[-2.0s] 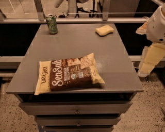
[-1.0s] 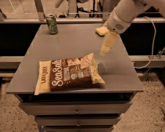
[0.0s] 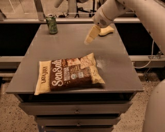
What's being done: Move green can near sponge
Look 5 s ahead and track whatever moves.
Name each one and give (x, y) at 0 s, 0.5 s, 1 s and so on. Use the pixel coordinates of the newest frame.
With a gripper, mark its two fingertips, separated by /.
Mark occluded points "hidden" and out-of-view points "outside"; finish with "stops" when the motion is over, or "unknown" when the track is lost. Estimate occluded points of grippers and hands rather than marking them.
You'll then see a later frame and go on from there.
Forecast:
green soda can: (52, 24) (52, 24) (52, 24) (52, 24) (52, 24) (52, 24) (52, 24) (56, 23) (64, 22) (78, 25) (95, 31)
robot gripper: (86, 43)/(92, 19) (75, 38)/(83, 18) (63, 33)/(72, 16) (53, 31)/(62, 15) (46, 30)/(55, 16) (44, 26)/(51, 15) (45, 23)/(49, 18) (50, 23)/(53, 17) (57, 22)/(61, 16) (71, 25)/(74, 18) (88, 31)/(91, 24)

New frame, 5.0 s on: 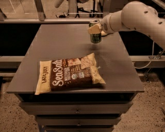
green soda can: (95, 31) (107, 34) (114, 34) (117, 32) (119, 30) (120, 27) (122, 28) (121, 28) (111, 27) (112, 23) (110, 21)
yellow sponge: (105, 30) (105, 30) (105, 30) (105, 30) (105, 30) (105, 30) (105, 30) (104, 30) (101, 29) (100, 28) (100, 28)
robot gripper: (88, 31)/(91, 24) (100, 34)/(104, 26) (107, 33)/(111, 26) (111, 31)/(115, 25) (112, 30)/(117, 23) (114, 28)/(118, 21) (113, 29)/(123, 20) (110, 33)/(126, 22) (110, 31)/(121, 25) (113, 28)/(115, 27) (110, 29)/(112, 27)

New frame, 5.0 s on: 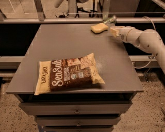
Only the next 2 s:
green soda can: (110, 21) hidden (128, 52) (129, 53) (129, 55)
robot gripper: (110, 29)/(112, 27) (108, 29)/(110, 28) (108, 29)/(109, 28) (105, 31)/(110, 27) (98, 35)/(117, 25)

